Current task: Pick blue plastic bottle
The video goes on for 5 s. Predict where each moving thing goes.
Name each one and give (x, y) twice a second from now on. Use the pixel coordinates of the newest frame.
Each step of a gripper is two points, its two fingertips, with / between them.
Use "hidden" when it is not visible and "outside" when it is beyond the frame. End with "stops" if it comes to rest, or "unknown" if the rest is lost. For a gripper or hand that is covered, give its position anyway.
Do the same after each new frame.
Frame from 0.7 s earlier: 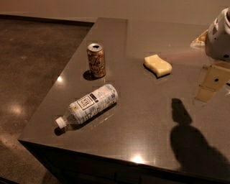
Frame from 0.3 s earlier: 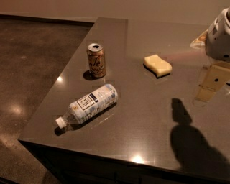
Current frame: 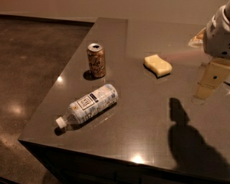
clear plastic bottle with blue label: (89, 106) (89, 106) (89, 106) (89, 106) (89, 106) (89, 106) (89, 106) (89, 106) (90, 105) (90, 100) (89, 87)
robot gripper: (198, 102)/(190, 45) (177, 111)/(164, 49) (152, 119)/(139, 57) (124, 127)/(114, 67) (110, 127)/(100, 71) (101, 124)/(91, 73) (100, 123)/(88, 77) (102, 121)/(89, 81) (102, 116)/(92, 88) (101, 107)/(95, 88) (101, 95)/(96, 75)

